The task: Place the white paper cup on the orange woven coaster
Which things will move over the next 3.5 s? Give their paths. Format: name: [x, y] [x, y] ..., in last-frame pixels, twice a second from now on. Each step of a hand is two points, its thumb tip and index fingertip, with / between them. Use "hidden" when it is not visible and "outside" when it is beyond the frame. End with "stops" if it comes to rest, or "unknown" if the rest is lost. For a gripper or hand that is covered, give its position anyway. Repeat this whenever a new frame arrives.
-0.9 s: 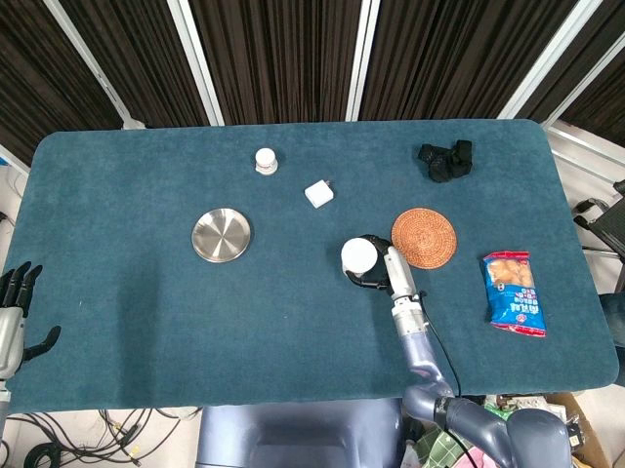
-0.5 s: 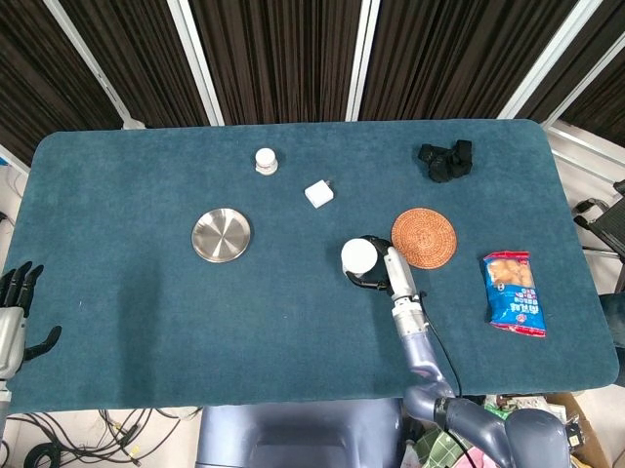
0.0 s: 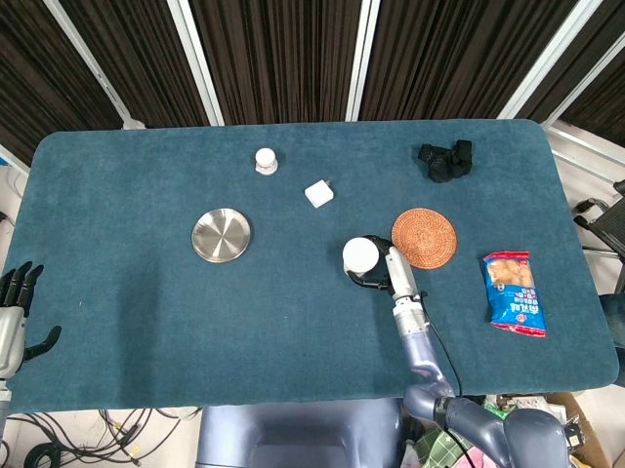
white paper cup: [359, 256] [362, 254] [380, 233] [423, 213] [430, 222] [434, 228] stops
right robot hand: [349, 272]/[361, 237] [350, 270]/[364, 235] [367, 250]/[381, 214] [409, 228]/[426, 193] [416, 237]/[432, 202] [418, 247]/[438, 202] [443, 252]/[465, 194] [502, 283]/[520, 214]

